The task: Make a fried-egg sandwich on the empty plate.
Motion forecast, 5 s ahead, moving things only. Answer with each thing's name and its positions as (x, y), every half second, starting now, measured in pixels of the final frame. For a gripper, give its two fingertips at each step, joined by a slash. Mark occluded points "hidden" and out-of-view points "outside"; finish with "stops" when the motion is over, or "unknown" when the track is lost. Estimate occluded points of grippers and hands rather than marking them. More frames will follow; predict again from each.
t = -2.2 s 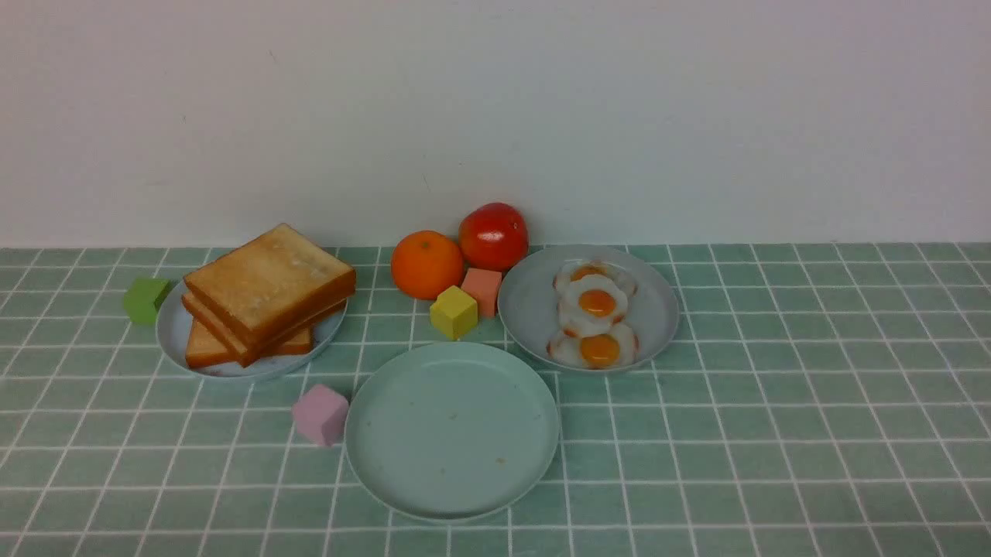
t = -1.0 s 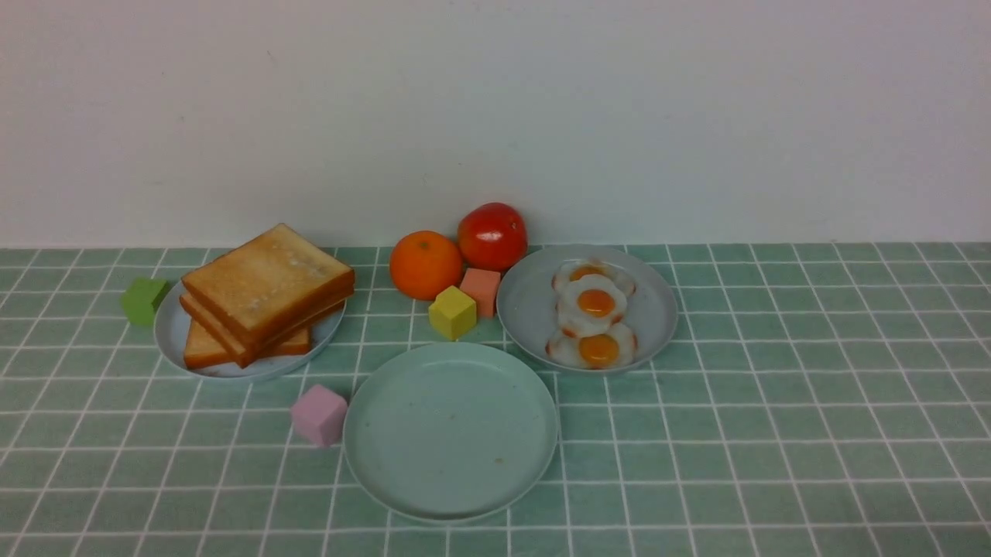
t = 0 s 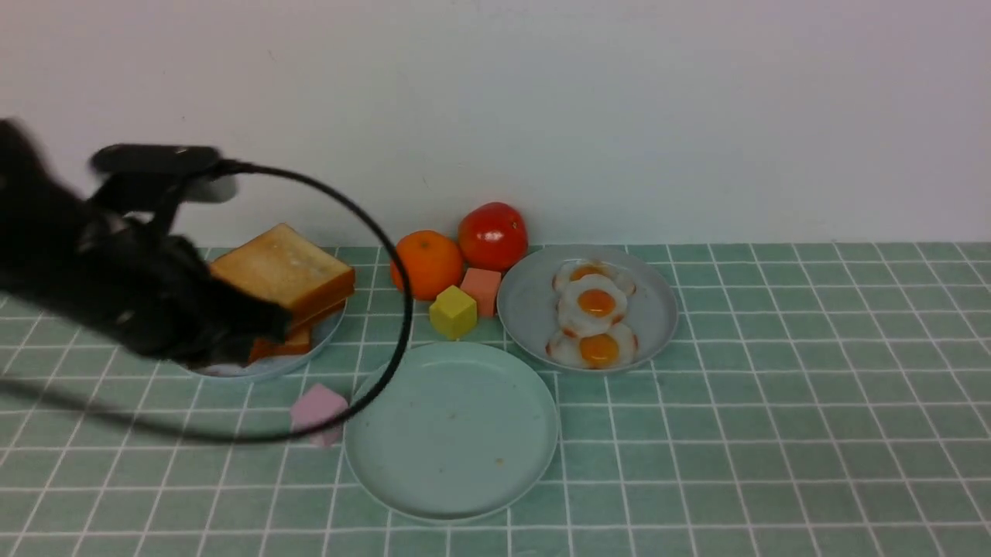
slice of toast: (269, 283) (269, 283) (269, 286) (275, 259) (411, 342) (450, 393) (447, 422) (446, 430) stops
robot's left gripper: (238, 349)/(239, 349) (272, 266)/(278, 270) (263, 294)/(298, 322) (271, 289)/(289, 304) (399, 311)/(413, 324) (445, 411)/(454, 427) (428, 405)/(455, 454) (433, 303)/(456, 319) (250, 382)/(250, 382) (261, 349)/(261, 349) (261, 349)/(261, 349)
robot's right gripper: outside outside outside outside outside outside outside (797, 378)/(838, 375) (663, 294)/(698, 305) (606, 292)/(634, 311) (598, 285)/(624, 306)

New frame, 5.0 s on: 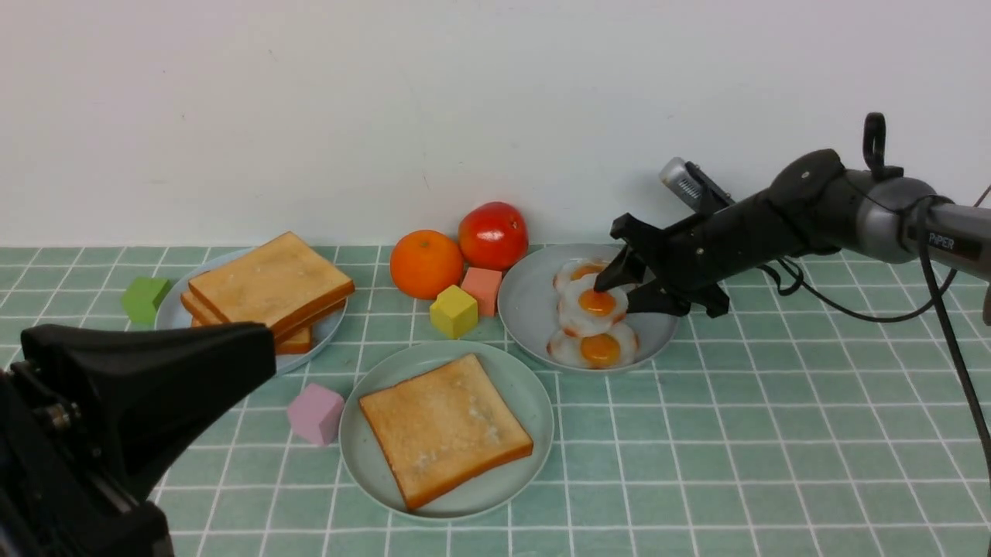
fried egg: (593, 305) (592, 306) (520, 337) (464, 382) (438, 411) stops
slice of toast: (271, 289) (271, 289) (271, 289) (271, 289) (271, 289) (271, 289) (271, 289) (271, 289) (267, 268) (363, 333) (446, 395)
robot's left gripper: (261, 349)/(261, 349) (261, 349)/(261, 349) (222, 425)/(222, 426) (201, 441)/(202, 442) (197, 451)/(199, 453) (295, 458)/(295, 458) (267, 310)/(270, 312) (255, 316)/(289, 342) (268, 314)/(275, 319) (357, 314)/(364, 322) (431, 435)/(436, 444)
robot's right gripper: (598, 285)/(625, 305) (616, 295)/(620, 298) (561, 273)/(566, 276) (447, 362)/(452, 365) (449, 366)/(485, 383) (682, 308)/(682, 308) (889, 329)/(891, 328) (892, 401)/(896, 399) (866, 429)/(870, 426) (902, 418)/(907, 415) (917, 428)/(921, 425)

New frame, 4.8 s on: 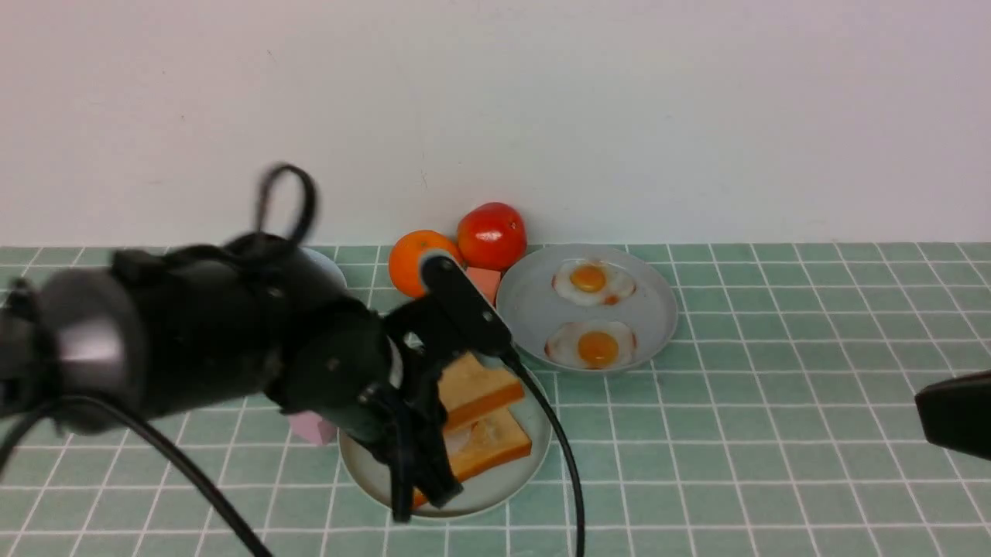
slice of toast: (441, 391) (451, 399) (451, 412) stops
robot's left gripper: (416, 424)/(422, 433) (433, 438)/(439, 447) (421, 406)/(457, 459) (337, 300)/(337, 300) (131, 530)/(131, 530) outside outside outside outside outside outside
robot's right gripper: (926, 416)/(931, 413) (917, 449)/(922, 446) (914, 463)/(918, 460) outside outside outside outside outside stops

